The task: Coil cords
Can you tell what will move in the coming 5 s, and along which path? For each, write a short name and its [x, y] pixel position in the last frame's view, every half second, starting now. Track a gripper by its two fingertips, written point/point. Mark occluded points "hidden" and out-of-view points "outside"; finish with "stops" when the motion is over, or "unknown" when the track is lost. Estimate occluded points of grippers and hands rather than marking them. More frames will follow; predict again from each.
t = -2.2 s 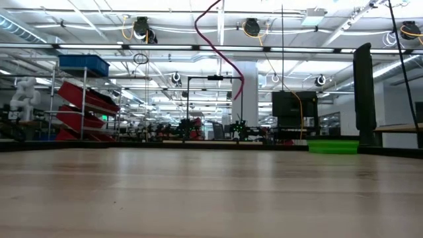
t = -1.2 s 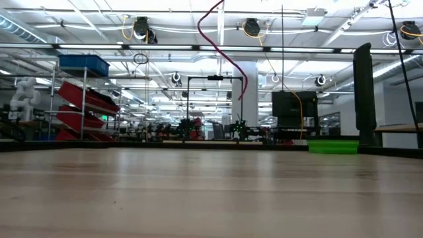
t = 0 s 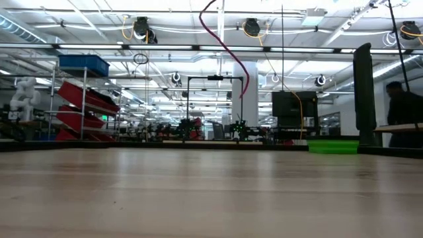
red cord: [222, 44] [222, 50] [245, 40] [251, 37] [247, 41] [251, 41] [254, 43] [247, 45] [245, 46] [225, 57] [223, 58]
robot's left gripper: outside outside outside outside outside outside [239, 10]/outside [239, 13]/[246, 4] [242, 10]/[245, 6] [243, 9]/[244, 8] [239, 9]/[239, 9]

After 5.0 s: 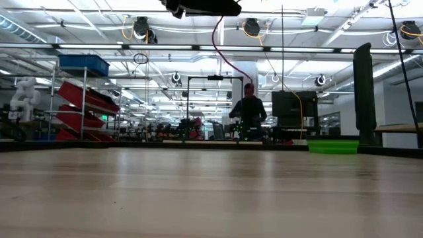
red cord: [223, 58] [238, 20] [267, 5] [274, 5] [298, 11] [268, 71] [246, 64] [224, 56] [202, 49] [183, 41] [164, 28]
robot's left gripper: [239, 9]/[239, 9] outside outside outside outside [271, 16]/[271, 16] [256, 53]/[257, 53] [235, 59]/[235, 59] [215, 44]/[215, 44] [201, 20]/[202, 19] outside

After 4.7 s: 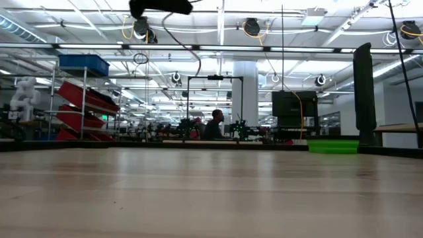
red cord: [175, 38] [157, 20] [164, 5] hidden hidden hidden [208, 8] [166, 32] [275, 59] [250, 51] [275, 58]
robot's left gripper: [189, 11]/[189, 10] outside outside outside outside outside outside outside outside outside outside

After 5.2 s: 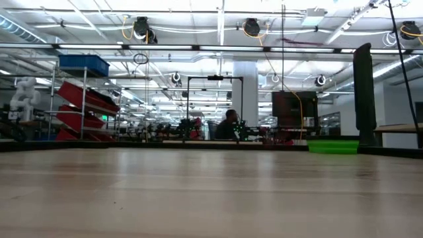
red cord: [294, 63] [270, 69] [266, 66] [291, 73] [287, 73] [283, 74] [280, 74] [265, 74] stops
robot's left gripper: outside outside [248, 9]/outside [254, 14]/outside [256, 12]/outside [256, 14]/outside [260, 12]/outside [262, 30]/[278, 12] [262, 28]/[278, 12] [267, 24]/[278, 10] [267, 24]/[278, 12]

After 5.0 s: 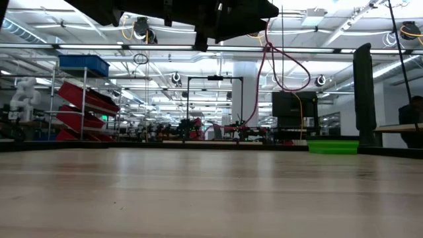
red cord: [267, 75] [272, 75] [270, 75] [267, 75] [264, 74] [237, 61] [231, 38] [217, 34] [209, 36] [218, 37] [259, 37]
robot's left gripper: [267, 24]/[278, 12] [268, 26]/[278, 14] [270, 33]/[279, 24] [274, 31]/[275, 30] [270, 23]/[270, 23] [249, 14]/[249, 14] outside outside outside outside outside

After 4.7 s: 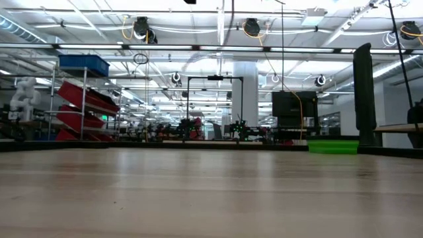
red cord: [223, 37] [271, 44] [269, 80] [254, 102] [237, 110] [195, 83] [171, 49] [167, 33] hidden hidden hidden
black spool: hidden hidden hidden hidden hidden hidden hidden hidden hidden [260, 9] [258, 18]
robot's left gripper: outside outside [282, 30]/[282, 29] [261, 70]/[261, 70] [242, 85]/[242, 85] [197, 55]/[197, 55] outside outside outside outside outside
robot's right gripper: outside outside outside outside outside outside outside outside outside [274, 6]/[274, 6] [268, 20]/[268, 20]

